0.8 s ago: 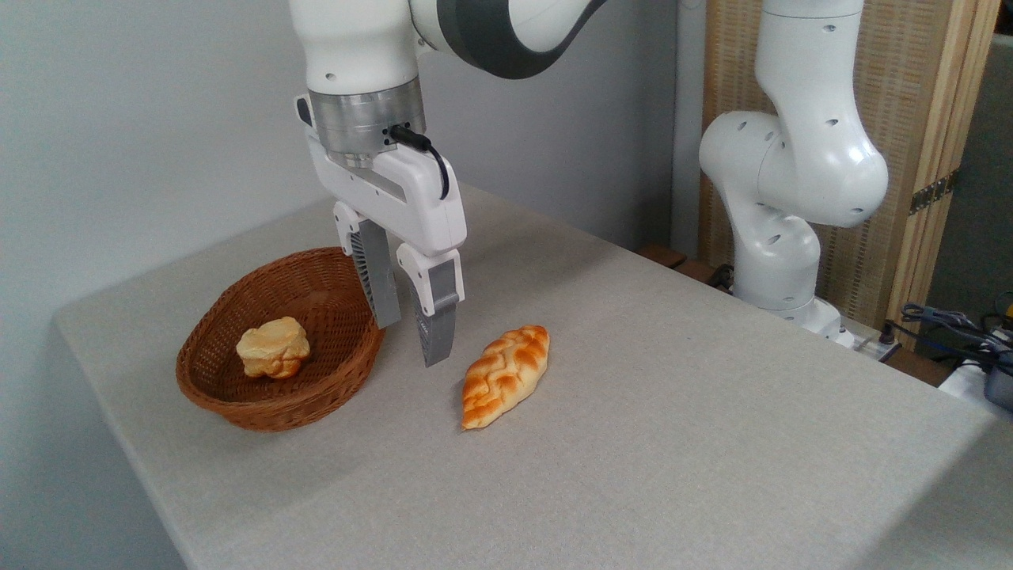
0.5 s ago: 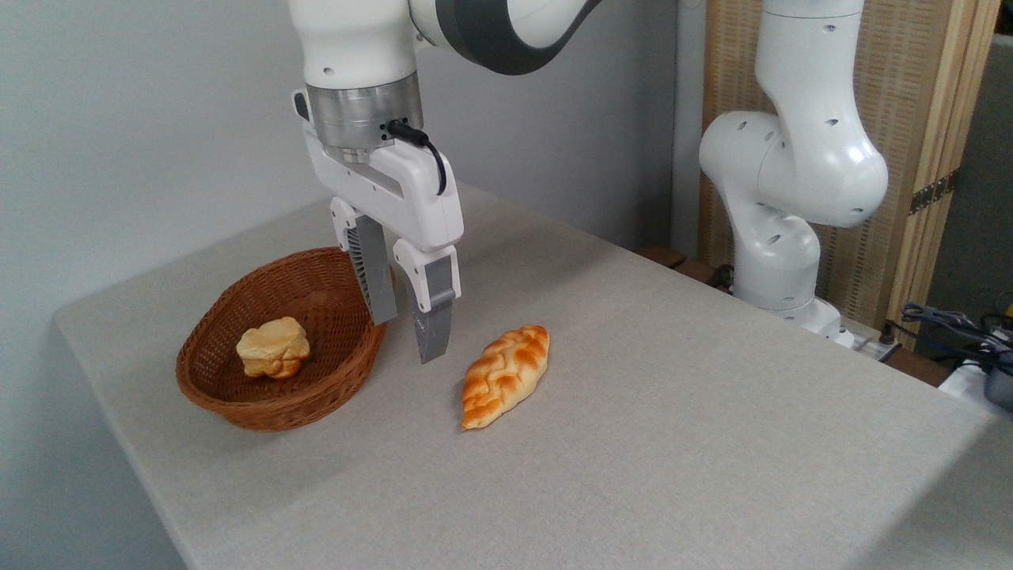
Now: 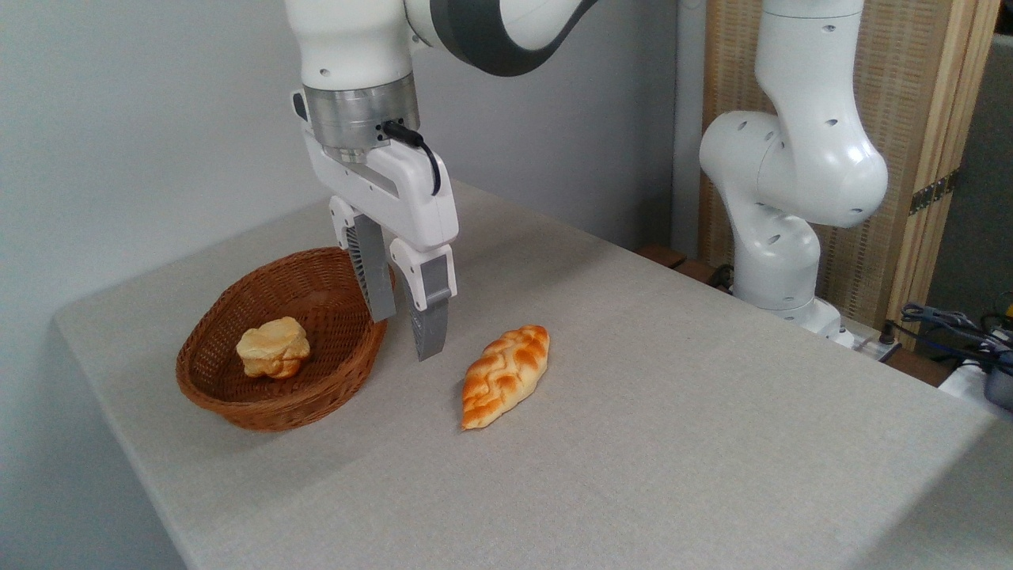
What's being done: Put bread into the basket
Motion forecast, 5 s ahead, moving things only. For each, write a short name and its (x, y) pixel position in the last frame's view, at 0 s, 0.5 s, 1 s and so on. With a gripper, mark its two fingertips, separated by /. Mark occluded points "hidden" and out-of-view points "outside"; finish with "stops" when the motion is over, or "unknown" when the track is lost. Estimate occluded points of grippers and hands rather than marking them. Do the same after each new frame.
braided oblong bread: (505, 375) (505, 375) (505, 375) (505, 376) (503, 377) (503, 375) (449, 333) (380, 293) (311, 278) (292, 296) (292, 306)
robot gripper: (383, 318)/(429, 356) (434, 323)/(480, 358) (473, 336)/(522, 367) (478, 352)/(530, 381) (480, 359)/(522, 382) (481, 359)/(521, 380) (433, 314)/(466, 332) (368, 273)/(398, 290) (300, 259)/(330, 279) (279, 275)/(312, 302) (281, 288)/(322, 317)

